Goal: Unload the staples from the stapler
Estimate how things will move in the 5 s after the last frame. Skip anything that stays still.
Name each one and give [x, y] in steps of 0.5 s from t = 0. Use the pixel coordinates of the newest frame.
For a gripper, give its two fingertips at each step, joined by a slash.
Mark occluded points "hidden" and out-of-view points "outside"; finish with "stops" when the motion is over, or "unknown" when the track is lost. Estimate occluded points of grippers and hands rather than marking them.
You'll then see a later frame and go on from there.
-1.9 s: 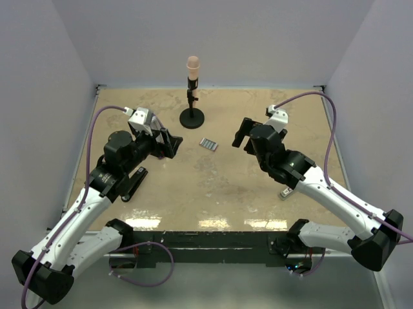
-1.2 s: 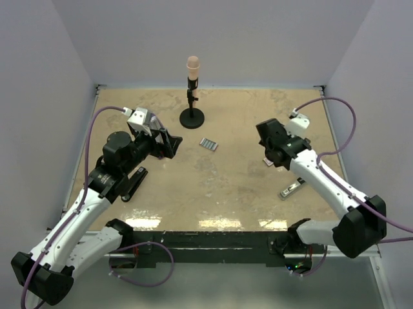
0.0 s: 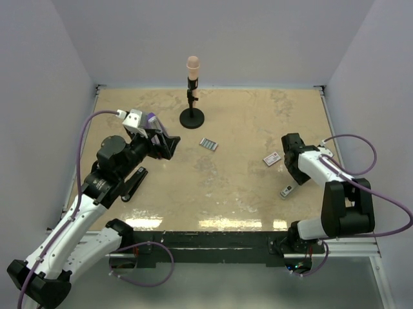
grey stapler: [294, 187] [297, 173] [265, 159] [236, 163] [223, 170] [217, 173] [214, 177] [214, 178] [212, 177] [209, 177] [205, 178]
robot's left gripper: [157, 130]/[179, 137] [157, 130]/[178, 137] [164, 135]/[183, 139] [189, 150]/[201, 151] [200, 152]/[208, 153] [204, 158]/[209, 158] [208, 161]/[208, 161] [208, 164]/[208, 164] [204, 160]/[204, 160] [198, 158]/[199, 158] [193, 156]/[193, 156]
robot's right gripper: [298, 174]/[304, 181] [303, 164]/[307, 168] [264, 146]/[270, 146] [231, 157]/[235, 155] [220, 161]/[224, 159] [213, 164]/[218, 163] [207, 166]/[216, 162] [207, 166]/[215, 162] [214, 165]/[219, 163] [225, 180]/[230, 178] [226, 192]/[230, 191]

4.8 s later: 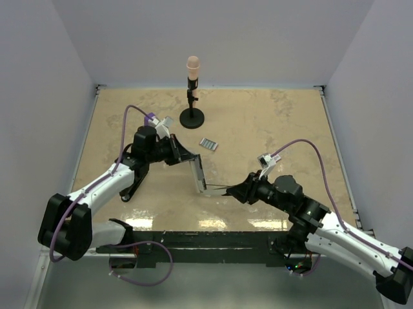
grey stapler: [205, 180] [203, 174] [202, 175] [202, 184] [203, 188] [205, 189] [210, 187] [224, 181] [231, 182] [226, 191] [225, 195]
robot's left gripper: [194, 156]/[194, 156] [188, 143]/[189, 143] [190, 143]/[191, 143] [191, 153]/[192, 153] [192, 156]/[192, 156] [193, 158]/[193, 158] [191, 157]/[193, 158] [183, 139]/[191, 141] [145, 140]/[165, 141] [111, 142]/[135, 136] [103, 146]/[126, 138]
robot's right gripper: [227, 190]/[231, 188] [227, 206]/[234, 204] [215, 192]/[228, 185] [209, 187]/[213, 175] [206, 194]/[205, 182] [202, 196]/[201, 193] [206, 192]/[207, 188] [218, 183]/[222, 181] [227, 181]/[233, 179] [224, 189]/[230, 186] [224, 191]/[229, 188]

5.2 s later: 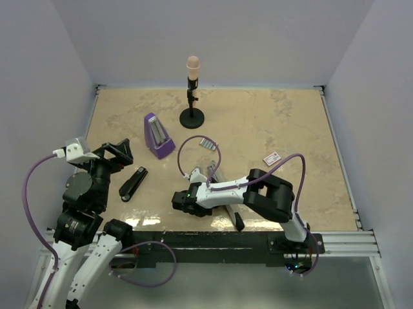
grey stapler: [225, 196] [223, 193] [213, 182] [204, 185] [203, 187] [202, 187] [202, 186] [201, 186] [205, 183] [229, 169] [244, 161]
robot's left gripper: [103, 146]/[127, 138] [110, 145]/[133, 139] [157, 145]/[175, 150] [182, 153]/[191, 162] [189, 161]/[190, 165] [189, 161]/[191, 163] [187, 162]/[189, 162] [186, 162]/[189, 161] [186, 163]/[189, 162] [182, 162]/[192, 159] [164, 166]/[180, 159]
robot's right gripper: [224, 193]/[229, 190] [220, 186]/[226, 183] [207, 182]/[211, 179] [198, 190]/[199, 186] [200, 194]/[200, 190] [198, 186]/[205, 178] [196, 179]/[207, 171] [197, 183]/[205, 177] [200, 181]/[201, 180] [226, 167]/[228, 166] [243, 151]/[246, 151]

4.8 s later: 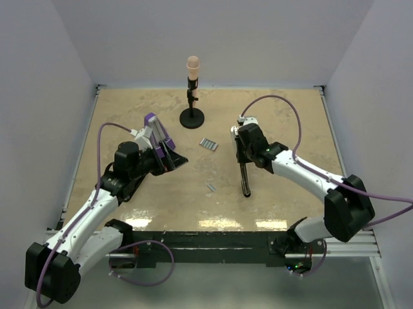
grey stapler: [241, 162] [249, 160] stops
black stapler: [134, 184] [134, 184] [134, 184] [135, 186] [137, 188] [145, 190] [146, 191] [146, 191] [146, 191] [150, 192] [165, 193]
robot's left gripper: [173, 164]/[186, 159] [147, 170]/[164, 159] [123, 177]/[137, 161] [123, 172]/[133, 159] [134, 177]/[142, 167] [158, 173]/[168, 165] [134, 154]/[145, 144] [108, 179]/[116, 165] [109, 185]/[117, 171] [111, 183]/[117, 171] [122, 173]/[129, 163]
robot's right gripper: [239, 155]/[242, 155] [248, 154]/[251, 154] [242, 147]/[255, 147] [240, 142]/[253, 142] [236, 145]/[249, 144] [220, 151]/[232, 146] [188, 168]/[196, 155] [159, 181]/[160, 163] [140, 197]/[137, 180] [137, 195]/[136, 190] [155, 188]/[156, 182]

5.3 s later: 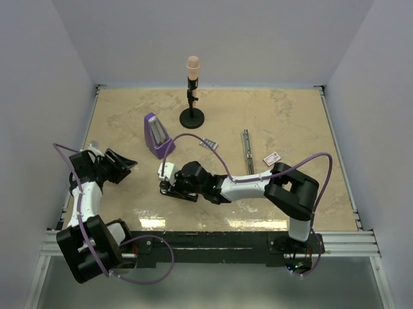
black stapler: [178, 192] [179, 180] [177, 179] [176, 179] [173, 180] [170, 182] [169, 182] [171, 181] [178, 183] stops
robot's left gripper: [130, 171]/[136, 162] [145, 177]/[152, 168] [152, 174]/[158, 165] [157, 175]/[162, 167] [162, 173]/[164, 171] [160, 174]/[162, 171] [160, 175]/[162, 173] [159, 173]/[162, 170] [153, 170]/[156, 167] [153, 165]/[155, 162] [156, 163]/[158, 161]
robot's right gripper: [167, 188]/[169, 183] [169, 173]/[172, 168] [169, 171]/[172, 166] [167, 170]/[170, 165] [166, 173]/[169, 168] [155, 168]/[165, 154] [156, 174]/[164, 162] [165, 167]/[168, 162] [194, 179]/[198, 175] [209, 204]/[216, 198] [191, 192]/[200, 178]

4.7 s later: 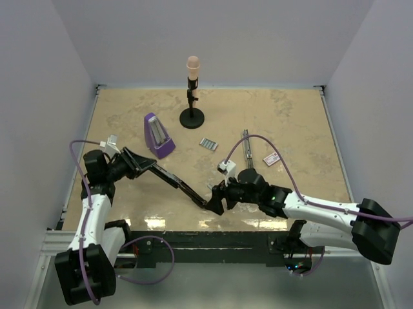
black stapler: [179, 184] [180, 185] [181, 186] [183, 189] [189, 182] [208, 173] [228, 179] [226, 188] [226, 191] [224, 188] [210, 182]
robot's left gripper: [153, 163]/[155, 160] [157, 163]/[159, 161] [159, 161]/[160, 161] [161, 164]/[161, 163] [160, 164]/[162, 162] [153, 159]/[161, 156] [151, 161]/[160, 157] [145, 163]/[155, 157] [141, 162]/[151, 155] [141, 162]/[151, 155] [146, 160]/[156, 155]
robot's right gripper: [205, 206]/[215, 195] [185, 194]/[192, 181] [179, 198]/[180, 187] [180, 192]/[180, 189] [185, 186]/[186, 183] [198, 173]/[203, 170] [219, 178]/[226, 174] [220, 184]/[227, 180] [230, 186]/[235, 182] [227, 183]/[233, 178] [206, 173]/[214, 170]

